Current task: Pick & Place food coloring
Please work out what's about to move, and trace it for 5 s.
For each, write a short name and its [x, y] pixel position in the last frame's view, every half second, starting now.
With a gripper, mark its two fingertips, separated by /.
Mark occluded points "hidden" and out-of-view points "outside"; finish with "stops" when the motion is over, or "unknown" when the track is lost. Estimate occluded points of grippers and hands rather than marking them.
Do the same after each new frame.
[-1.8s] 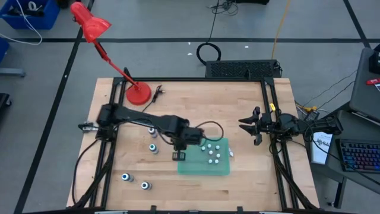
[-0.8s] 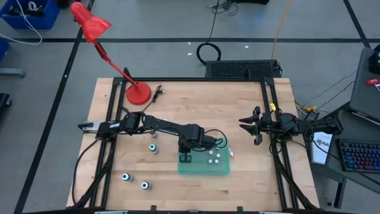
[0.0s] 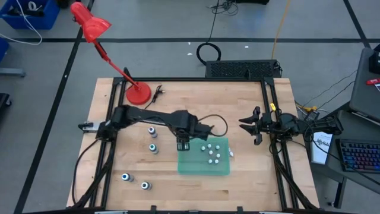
robot's left gripper: [181, 126]/[181, 134] [169, 115]/[173, 121] [161, 115]/[166, 119] [162, 118]/[167, 123] [163, 118]/[167, 123] [164, 119]/[167, 122] [164, 121]/[165, 122] [178, 129]/[179, 131] [191, 145]/[191, 147] [195, 144]/[195, 146] [193, 145]/[193, 148]

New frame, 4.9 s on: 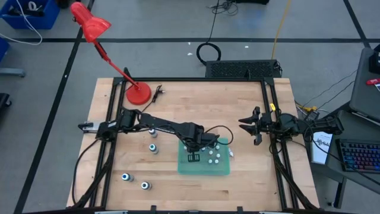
robot's left gripper: [193, 145]/[193, 147] [193, 140]/[193, 149] [177, 117]/[180, 126] [172, 118]/[175, 125] [171, 122]/[174, 128] [171, 124]/[174, 130] [171, 124]/[174, 130] [168, 124]/[171, 130] [171, 124]/[174, 130] stops

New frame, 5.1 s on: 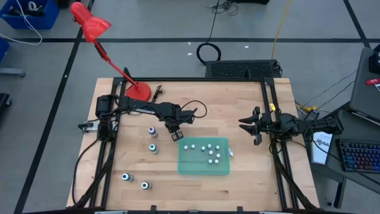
robot's left gripper: [171, 126]/[172, 127] [176, 129]/[176, 131] [187, 152]/[187, 154] [189, 151]/[189, 153] [188, 151]/[188, 155] [195, 142]/[196, 152] [194, 137]/[194, 149] [186, 124]/[187, 135] [185, 124]/[186, 135] [184, 129]/[185, 140] [184, 129]/[185, 139]
robot's right gripper: [238, 125]/[238, 121] [238, 125]/[238, 121] [238, 125]/[238, 121] [238, 125]/[238, 121] [238, 125]/[238, 121] [239, 128]/[239, 124] [244, 134]/[242, 131] [245, 123]/[244, 121] [242, 128]/[240, 126] [233, 147]/[234, 144] [232, 158]/[233, 155]

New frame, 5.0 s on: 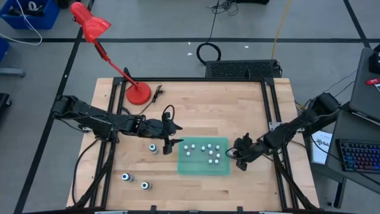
red food coloring bottle: [231, 153] [230, 144] [229, 134] [228, 128] [228, 126] [227, 125] hidden [228, 124] hidden [228, 124] [228, 124]
robot's right gripper: [232, 158]/[233, 155] [227, 149]/[228, 146] [227, 137]/[229, 134] [227, 130]/[229, 127] [227, 126]/[229, 123] [227, 127]/[229, 123] [228, 126]/[232, 119] [226, 126]/[230, 118] [227, 128]/[230, 121] [229, 127]/[231, 121] [229, 124]/[230, 122]

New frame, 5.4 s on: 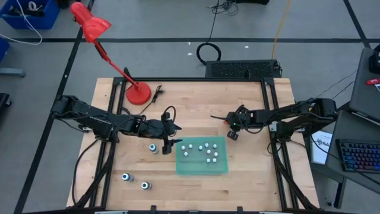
red food coloring bottle: [227, 124] [223, 121] [218, 127] [216, 130] [216, 131] [214, 130] [213, 129] [211, 122] [208, 118] stops
robot's left gripper: [183, 129]/[184, 139] [185, 123]/[187, 133] [199, 124]/[199, 134] [215, 127]/[215, 137] [216, 125]/[216, 135] [215, 126]/[215, 134] [214, 129]/[214, 131] [213, 124]/[213, 126] [206, 118]/[206, 120] stops
robot's right gripper: [229, 123]/[230, 122] [225, 122]/[225, 121] [218, 129]/[218, 128] [217, 131]/[218, 130] [217, 132]/[217, 131] [217, 132]/[217, 131] [217, 133]/[218, 130] [219, 133]/[221, 126] [212, 120]/[215, 114] [208, 124]/[209, 117] [206, 122]/[207, 116]

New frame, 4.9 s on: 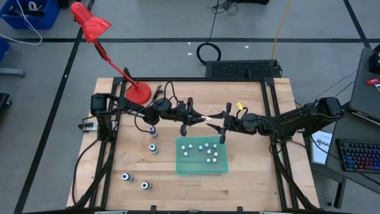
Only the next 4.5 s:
red food coloring bottle: [206, 118] [206, 118] hidden hidden hidden hidden hidden hidden [218, 169] [218, 169]
robot's left gripper: [206, 118]/[205, 120] [206, 118]/[205, 120] [204, 116]/[202, 123] [198, 116]/[193, 125] [197, 117]/[193, 126] [197, 116]/[193, 125] [197, 116]/[193, 125] [197, 116]/[193, 125] [195, 119]/[190, 128] [172, 124]/[172, 136]
robot's right gripper: [206, 123]/[207, 116] [207, 120]/[207, 117] [208, 127]/[208, 125] [214, 145]/[214, 143] [224, 163]/[224, 162] [222, 165]/[221, 164] [220, 168]/[220, 166] [221, 170]/[220, 165] [221, 159]/[221, 154] [230, 128]/[231, 123]

